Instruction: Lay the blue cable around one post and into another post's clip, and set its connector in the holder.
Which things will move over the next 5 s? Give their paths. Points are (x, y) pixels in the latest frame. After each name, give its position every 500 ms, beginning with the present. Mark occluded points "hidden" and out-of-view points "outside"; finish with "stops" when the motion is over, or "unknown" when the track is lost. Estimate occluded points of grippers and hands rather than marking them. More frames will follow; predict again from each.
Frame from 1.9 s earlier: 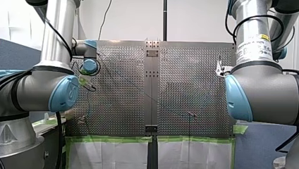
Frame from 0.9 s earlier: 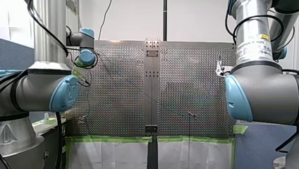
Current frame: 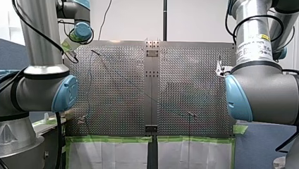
robot's left gripper: (82, 39) (88, 35) (92, 28) (93, 28) (95, 40) (95, 40) (95, 40) (95, 41) (94, 41) (92, 42) (89, 42)

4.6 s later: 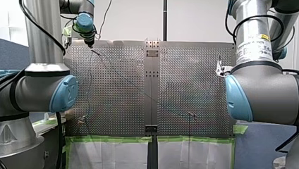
robot's left gripper: (91, 42) (89, 42) (90, 42) (90, 42) (92, 43) (104, 56) (109, 74) (113, 90) (116, 108) (116, 128) (121, 131)

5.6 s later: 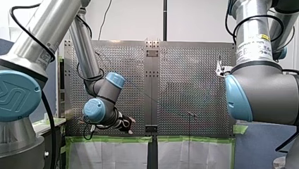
robot's left gripper: (130, 127) (129, 120) (124, 113) (122, 107) (123, 102) stops

